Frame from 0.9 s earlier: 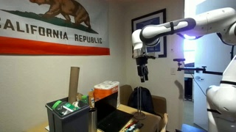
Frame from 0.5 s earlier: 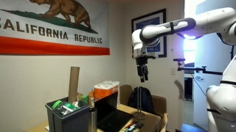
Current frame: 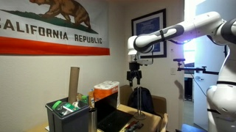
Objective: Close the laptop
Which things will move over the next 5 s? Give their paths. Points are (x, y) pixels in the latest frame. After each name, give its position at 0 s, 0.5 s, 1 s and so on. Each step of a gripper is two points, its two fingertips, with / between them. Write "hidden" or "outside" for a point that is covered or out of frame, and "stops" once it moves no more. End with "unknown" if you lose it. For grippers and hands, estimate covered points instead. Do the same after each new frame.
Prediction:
gripper: (138, 85)/(131, 86) (123, 91)/(114, 92) (117, 91)/(107, 92) (113, 95)/(103, 95) (109, 96)/(100, 96) (107, 100)/(97, 100) (106, 100)/(97, 100) (106, 100)/(97, 100) (106, 103)/(96, 104) (107, 103)/(98, 104) (116, 101)/(106, 104)

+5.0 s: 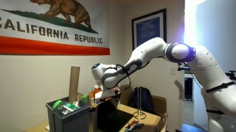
black laptop: (112, 114) (112, 114) (112, 114) (112, 114) (112, 114) (112, 115) (113, 116) (114, 117) (114, 120) stops
gripper: (116, 101)/(106, 104) (119, 100)/(109, 102) (116, 95)/(106, 96) (111, 96)/(101, 97) (109, 99)/(100, 101) (110, 102)/(101, 104) (111, 104)/(102, 106) (118, 113)/(108, 116) (126, 123)/(116, 127) (129, 125)/(119, 129) (126, 118)/(115, 121)

